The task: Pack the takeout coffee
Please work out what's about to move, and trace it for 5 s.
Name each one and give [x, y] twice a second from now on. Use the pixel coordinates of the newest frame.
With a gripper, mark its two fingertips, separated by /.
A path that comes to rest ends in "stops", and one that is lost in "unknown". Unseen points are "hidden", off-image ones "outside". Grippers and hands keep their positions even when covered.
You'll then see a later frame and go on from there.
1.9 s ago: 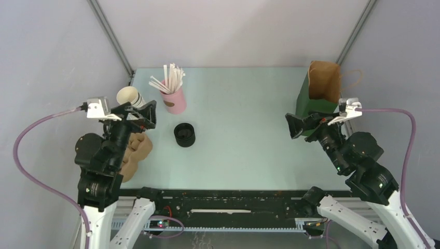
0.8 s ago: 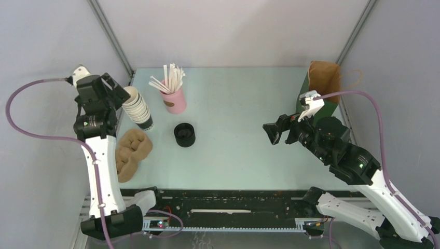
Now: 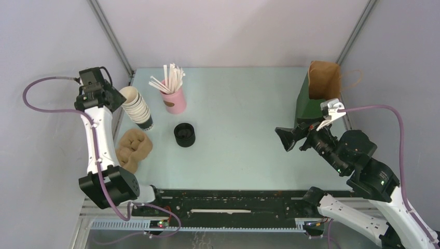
paper coffee cup: [132, 100] [132, 100] [134, 101] [134, 100] [134, 99] [135, 99] [134, 95] [126, 79] [197, 102] [223, 123] [246, 144]
robot's left gripper: [116, 107]/[121, 102] [119, 105]/[122, 102] [121, 103]/[121, 102] [118, 99]/[121, 96] [120, 102]/[124, 98] [122, 100]/[123, 100] [120, 95]/[120, 95] [113, 81]/[113, 81] [185, 97]/[185, 97] [237, 134]/[237, 134] [241, 138]/[241, 138]
robot's right gripper: [276, 128]/[295, 119] [275, 128]/[295, 119] [275, 128]/[294, 119] [275, 127]/[294, 119] [275, 127]/[295, 118] [275, 127]/[295, 119] [275, 127]/[295, 118] [274, 127]/[294, 118] [273, 132]/[293, 122] [283, 135]/[304, 125] [280, 135]/[300, 126]

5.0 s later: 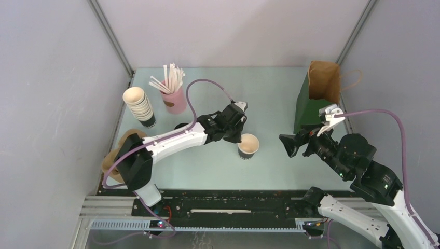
robot's left gripper: [240, 139]/[240, 139] [241, 140]/[241, 140] [241, 139]/[242, 140] [219, 135]/[235, 139] [160, 133]/[177, 129] [166, 131]/[175, 129] [171, 131]/[177, 130] stops
robot's right gripper: [280, 135]/[300, 126] [277, 136]/[297, 127] [276, 136]/[296, 127] [274, 137]/[294, 128] [262, 143]/[280, 133] stops

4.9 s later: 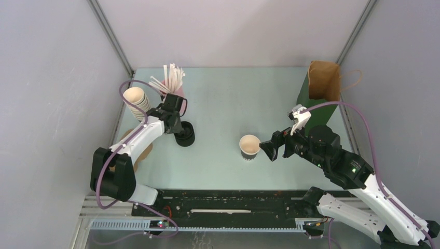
black cup lid: [184, 130] [192, 108] [232, 111] [240, 111] [243, 111] [244, 110] [244, 110] [247, 110] [258, 122] [259, 132] [254, 139]
robot's left gripper: [174, 131]/[174, 131] [178, 111]/[178, 110] [230, 113]/[230, 113] [242, 112]/[242, 112] [246, 113]/[246, 113] [247, 113]/[247, 113] [247, 112]/[247, 112] [243, 116]/[243, 113] [204, 124]/[214, 119] [197, 121]/[213, 122] [199, 127]/[214, 128]
robot's right gripper: [260, 143]/[277, 134] [259, 142]/[276, 133] [250, 118]/[259, 115] [249, 117]/[254, 111] [245, 111]/[252, 108] [242, 113]/[249, 109] [243, 112]/[251, 109] [245, 111]/[253, 108] [257, 124]/[270, 120] [257, 145]/[272, 139] [248, 143]/[263, 136]

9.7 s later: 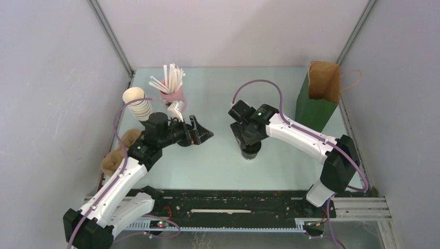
robot's left gripper: [199, 133]/[212, 133] [199, 134]/[213, 134] [204, 135]/[216, 135] [224, 137]/[230, 134] [234, 140]/[238, 137] [237, 142]/[240, 140] [239, 142]/[241, 140] [240, 142]/[242, 141] [241, 144]/[242, 143] stops
robot's right gripper: [245, 145]/[259, 139] [244, 147]/[260, 139] [243, 146]/[261, 138] [255, 137]/[268, 136] [263, 149]/[269, 153] [262, 143]/[266, 146] [260, 146]/[263, 149] [259, 146]/[262, 148] [261, 146]/[261, 147] stops

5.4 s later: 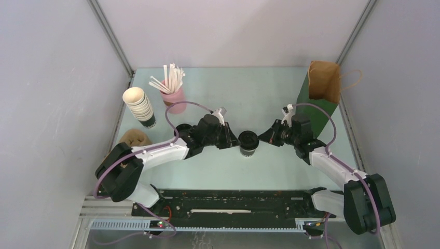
robot's left gripper: [239, 144]/[240, 144] [237, 145]/[240, 144] [234, 147]/[238, 146] [229, 147]/[235, 146] [228, 133]/[240, 131] [239, 127]/[250, 124] [240, 129]/[251, 126] [237, 135]/[247, 131] [227, 137]/[236, 134] [227, 142]/[233, 140] [228, 143]/[235, 140]
robot's right gripper: [258, 139]/[258, 139] [255, 136]/[256, 136] [255, 138]/[256, 138] [255, 136]/[258, 137] [251, 141]/[262, 141] [247, 152]/[257, 156] [246, 143]/[254, 148] [250, 139]/[258, 144] [257, 141]/[262, 144] [254, 144]/[257, 146] [254, 144]/[256, 146]

